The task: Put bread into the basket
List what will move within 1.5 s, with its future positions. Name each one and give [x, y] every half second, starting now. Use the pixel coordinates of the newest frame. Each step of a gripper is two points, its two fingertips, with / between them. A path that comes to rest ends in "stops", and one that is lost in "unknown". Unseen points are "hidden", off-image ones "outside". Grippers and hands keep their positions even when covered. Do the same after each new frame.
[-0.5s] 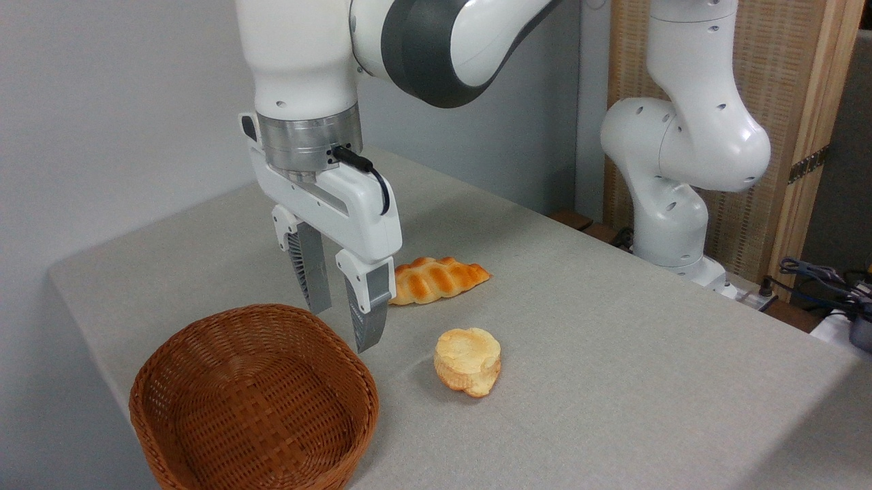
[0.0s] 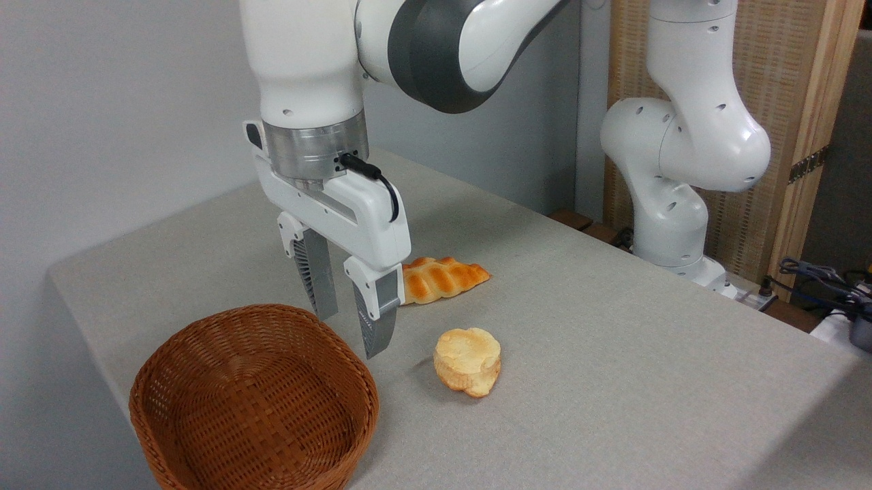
robot gripper: [327, 317]/[372, 357] [418, 338]/[462, 378] [447, 344]/[484, 377] [443, 340]/[470, 366]

